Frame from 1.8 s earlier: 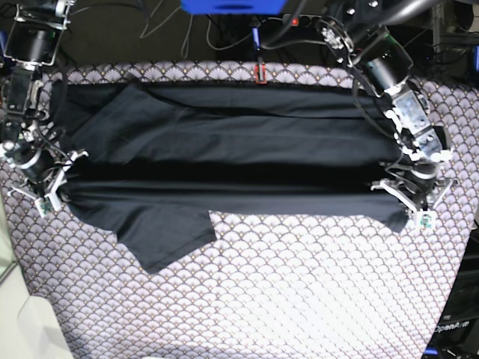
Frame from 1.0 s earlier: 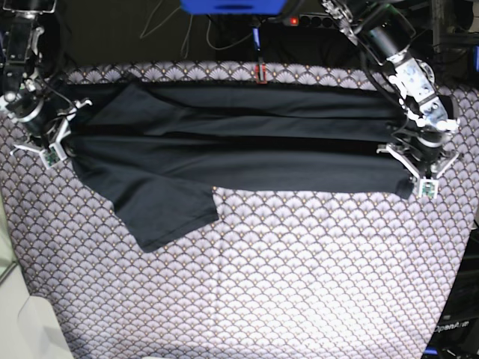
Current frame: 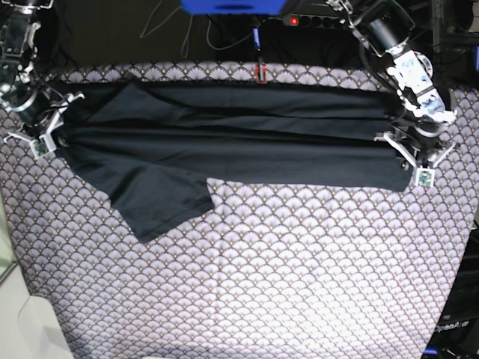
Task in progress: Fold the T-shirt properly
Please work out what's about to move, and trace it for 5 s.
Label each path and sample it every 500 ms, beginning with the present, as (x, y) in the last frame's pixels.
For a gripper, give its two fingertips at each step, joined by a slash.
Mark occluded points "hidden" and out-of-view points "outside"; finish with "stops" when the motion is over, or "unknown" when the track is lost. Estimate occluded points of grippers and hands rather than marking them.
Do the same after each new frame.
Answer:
robot's left gripper: (413, 169)/(402, 167) (412, 167)/(397, 164) (422, 166)/(401, 163) (427, 166)/(406, 164) (426, 150)/(406, 150) (438, 143)/(417, 145) (442, 147)/(421, 148) stops
robot's right gripper: (68, 144)/(64, 146) (71, 141)/(56, 148) (61, 155)/(42, 163) (77, 215)/(58, 223) (102, 224)/(85, 230) (127, 227)/(110, 232) (140, 227)/(123, 233) (147, 226)/(134, 231) (147, 225)/(145, 226) (138, 220)/(137, 221) (130, 185)/(129, 186)

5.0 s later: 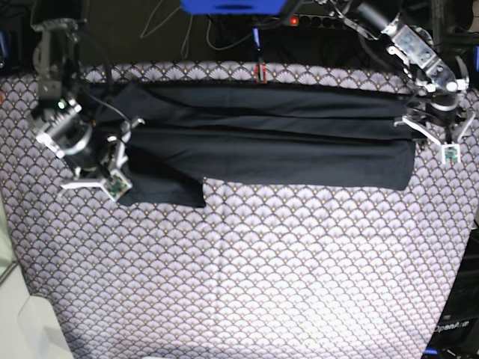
dark grey T-shirt: (226, 136) (233, 132) stops
robot's left gripper: (445, 148)/(423, 149) (445, 139)/(424, 140) (448, 140)/(427, 141) (454, 141)/(433, 142) (454, 141)/(433, 142) (463, 144)/(443, 148) (453, 156)/(425, 160) (449, 156)/(422, 157) (439, 149)/(412, 150) (432, 150)/(405, 153) (457, 147)/(430, 149)
robot's right gripper: (130, 185)/(129, 186) (133, 134)/(132, 135) (117, 122)/(115, 123) (113, 120)/(112, 121) (111, 116)/(93, 130) (73, 126)/(54, 136) (68, 133)/(49, 141) (73, 132)/(54, 140) (73, 132)/(54, 140) (73, 132)/(55, 140) (77, 132)/(59, 141)

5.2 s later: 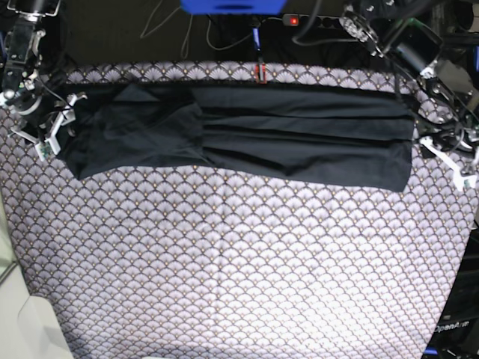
dark grey T-shirt: (235, 130) (235, 130) (235, 130) (235, 130) (235, 130) (235, 130) (234, 130) (228, 130) (219, 130) (196, 130) (186, 130)
robot's left gripper: (447, 144)/(420, 146) (428, 141)/(402, 144) (419, 139)/(395, 143) (422, 139)/(398, 143) (415, 138)/(391, 142) (403, 138)/(399, 138) (388, 142)/(385, 142) (383, 154)/(378, 153) (354, 161)/(350, 159) (266, 163)/(262, 159) (224, 151)/(221, 147)

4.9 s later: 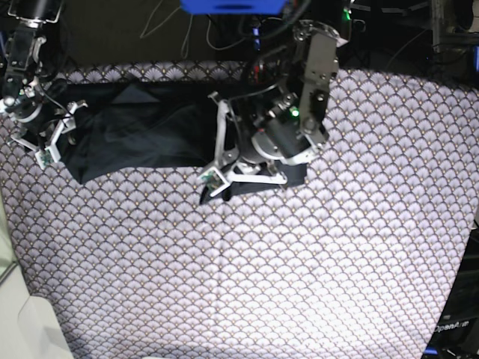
robot's left gripper: (224, 152)/(221, 148) (216, 144)/(213, 140) (203, 149)/(188, 122) (291, 149)/(271, 130) (280, 140)/(261, 123) stops
robot's right gripper: (77, 141)/(59, 149) (77, 141)/(58, 150) (76, 141)/(58, 150) (59, 155)/(40, 164) (59, 145)/(40, 154) (45, 140)/(26, 148) (65, 167)/(47, 173) (68, 140)/(50, 146) (40, 143)/(21, 148) (47, 155)/(29, 159) (49, 144)/(34, 142)

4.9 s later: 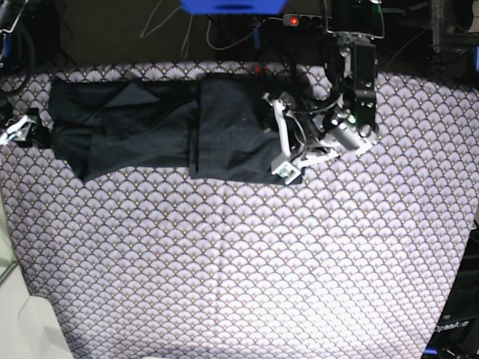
dark grey T-shirt: (183, 127) (183, 127) (183, 127) (183, 127) (183, 127) (185, 127) (196, 127) (210, 127) (225, 128) (235, 128) (244, 128)
robot's left gripper: (281, 141)/(262, 123) (282, 140)/(263, 123) (281, 140)/(262, 123) (280, 140)/(261, 123) (280, 141)/(261, 124) (271, 154)/(251, 136) (331, 156)/(309, 143) (382, 134)/(360, 126) (383, 132)/(360, 124) (382, 130)/(359, 123) (381, 127)/(359, 119)
robot's right gripper: (49, 146)/(34, 145) (62, 136)/(48, 134) (66, 136)/(53, 133) (86, 125)/(71, 125) (81, 122)/(70, 123) (78, 119)/(76, 119) (102, 132)/(100, 133) (143, 148)/(141, 149) (210, 133)/(208, 135) (248, 147)/(245, 150) (277, 133)/(275, 136)

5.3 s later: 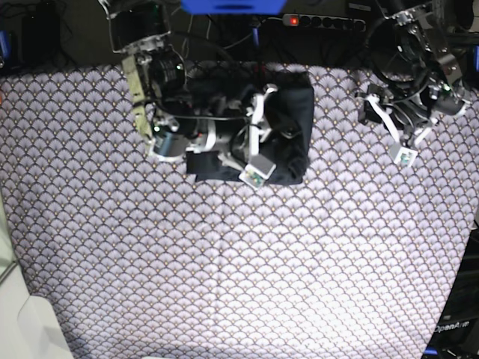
robot's left gripper: (382, 127)/(359, 119) (381, 127)/(359, 119) (375, 116)/(354, 109) (382, 106)/(381, 105) (325, 110)/(325, 110) (319, 119)/(319, 118) (315, 141)/(315, 141) (295, 152)/(295, 152) (287, 164)/(287, 164) (304, 187)/(304, 187) (351, 186)/(350, 186)
robot's right gripper: (296, 129)/(294, 131) (291, 134)/(287, 138) (296, 137)/(288, 148) (214, 147)/(214, 148) (144, 146)/(143, 147) (142, 141)/(141, 142) (139, 141)/(138, 142) (139, 142)/(138, 143) (135, 144)/(134, 144) (133, 143)/(132, 144) (126, 148)/(125, 149)

